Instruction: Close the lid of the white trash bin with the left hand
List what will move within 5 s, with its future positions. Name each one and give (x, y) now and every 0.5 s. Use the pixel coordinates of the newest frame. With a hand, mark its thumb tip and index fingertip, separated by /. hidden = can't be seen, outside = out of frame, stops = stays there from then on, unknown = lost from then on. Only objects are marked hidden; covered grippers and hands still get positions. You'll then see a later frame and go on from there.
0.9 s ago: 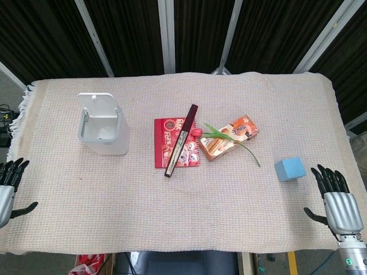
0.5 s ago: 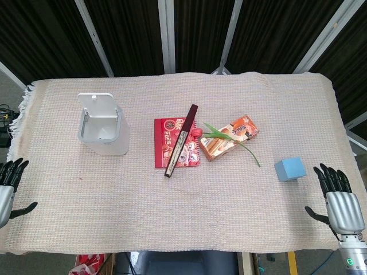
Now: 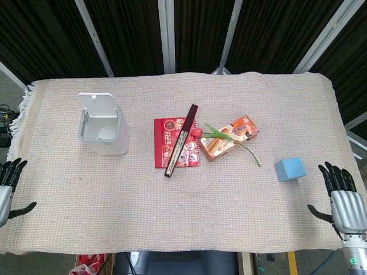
white trash bin lid: (99, 105) (99, 105) (99, 105) (99, 105) (98, 106) (98, 112) (99, 119) (100, 123) stops
left robot hand: (36, 203)/(26, 161) (39, 163)/(37, 130) (60, 124)/(63, 98) (85, 103)/(90, 82) (91, 103)/(97, 91) (86, 110)/(93, 106) (82, 127)/(91, 123) (85, 136)/(94, 130) (90, 142)/(98, 135) (91, 140)/(99, 129) (85, 143)/(88, 114)
right robot hand: (308, 205)/(319, 166) (308, 203)/(320, 164) (308, 202)/(322, 163) (309, 203)/(323, 163) (309, 203)/(324, 164) (309, 204)/(324, 164) (309, 205)/(323, 165) (310, 206)/(324, 166) stops

